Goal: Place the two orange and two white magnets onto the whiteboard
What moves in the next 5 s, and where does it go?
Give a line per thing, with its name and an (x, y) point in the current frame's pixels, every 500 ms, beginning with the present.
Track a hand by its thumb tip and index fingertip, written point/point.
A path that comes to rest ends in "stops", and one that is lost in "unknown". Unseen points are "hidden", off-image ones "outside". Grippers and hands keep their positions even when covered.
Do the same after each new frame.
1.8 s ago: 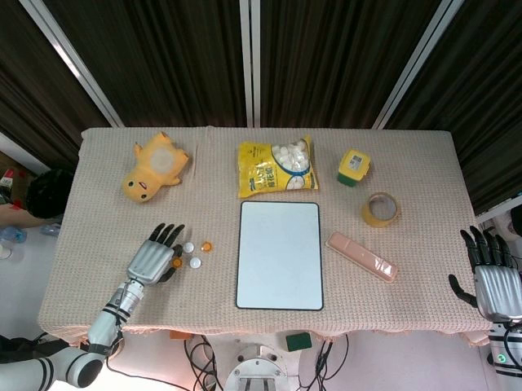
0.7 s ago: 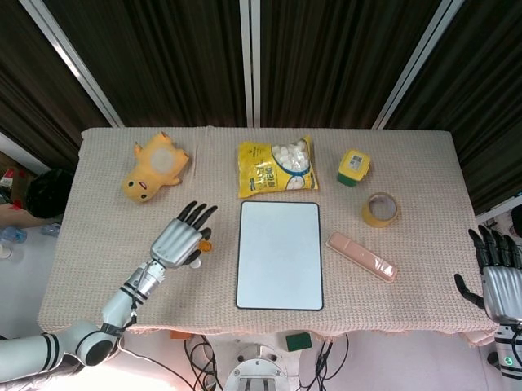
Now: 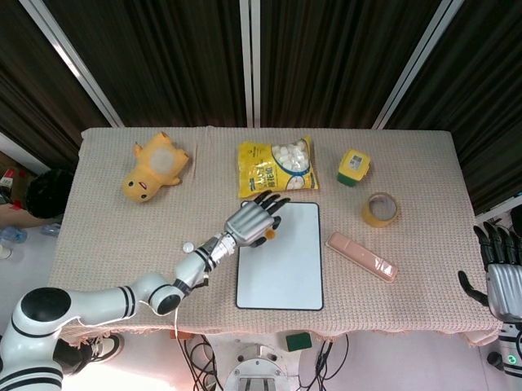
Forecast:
orange round magnet: (270, 234) (278, 234) stops
orange round magnet: hidden (206, 247) hidden (206, 247) (206, 247) (207, 246) (207, 246) (207, 246) (212, 242) (240, 236) (260, 237)
left robot hand: (265, 239)/(274, 227) (271, 239)/(289, 216) (244, 243)/(262, 216) (211, 250)/(224, 226) (203, 253)/(213, 235) (204, 253)/(212, 238) (205, 253)/(212, 239) (205, 252)/(211, 240) (209, 249)/(216, 237) (237, 244)/(245, 231) (257, 244)/(266, 232)
right robot hand: (460, 272)/(475, 227) (463, 273)/(478, 228) (459, 272)/(472, 228) (453, 272)/(465, 227) (452, 272)/(464, 226) (452, 272)/(464, 226) (451, 272)/(464, 227) (451, 272)/(463, 227) (451, 271)/(462, 227) (454, 271)/(467, 227) (460, 271)/(474, 227)

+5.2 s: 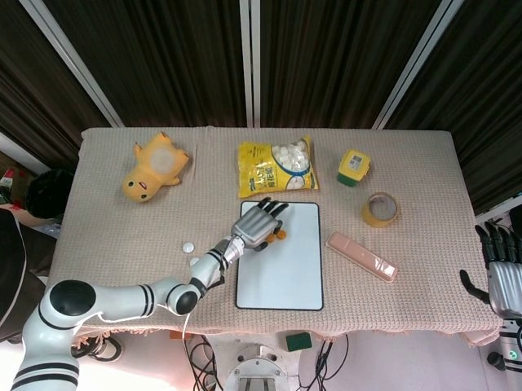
white round magnet: (188, 248) (188, 248) (188, 248) (188, 248) (188, 248) hidden (188, 248) (188, 248) (188, 248) (187, 247) (209, 246)
left robot hand: (267, 244)/(275, 233) (264, 242)/(273, 231) (266, 241)/(275, 231) (268, 241)/(279, 227) (253, 239)/(267, 221) (216, 242)/(229, 219) (181, 253)/(192, 230) (185, 258)/(196, 236) (187, 256)/(192, 241) (185, 254)/(190, 242) (207, 253)/(213, 240)
right robot hand: (462, 271)/(477, 226) (463, 271)/(479, 226) (463, 270)/(479, 226) (464, 271)/(480, 226) (464, 270)/(479, 226) (462, 269)/(476, 224) (456, 270)/(469, 225) stops

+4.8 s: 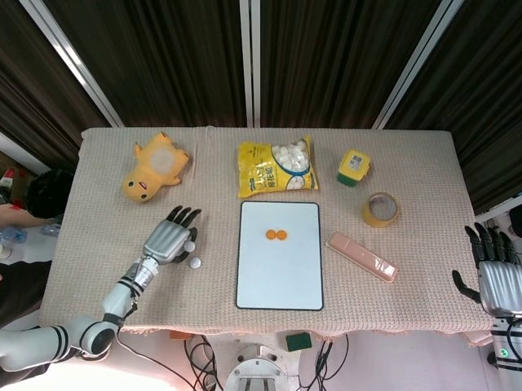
white round magnet: (189, 246) (232, 246) (265, 249) (277, 251) stops
left robot hand: (188, 253)/(193, 240) (229, 253)/(236, 240) (262, 255)/(271, 244) (273, 256)/(283, 246) (275, 256)/(285, 245) (270, 255)/(287, 238) (239, 259)/(254, 237) (204, 265)/(216, 242) (191, 269)/(201, 249) (192, 270)/(199, 254) (193, 269)/(199, 256)

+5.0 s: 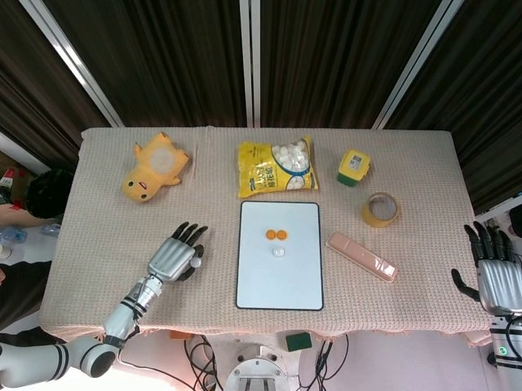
white round magnet: (196, 262) (197, 262) (213, 259) (245, 255) (262, 253) (265, 252) stops
left robot hand: (193, 269)/(199, 256) (195, 268)/(200, 256) (211, 265)/(217, 254) (242, 261)/(250, 250) (259, 258)/(267, 248) (262, 257)/(270, 247) (263, 256)/(271, 247) (264, 256)/(273, 245) (264, 257)/(277, 241) (253, 256)/(271, 229) (216, 246)/(232, 211)
right robot hand: (454, 270)/(466, 226) (454, 270)/(466, 226) (455, 270)/(468, 226) (460, 271)/(474, 226) stops

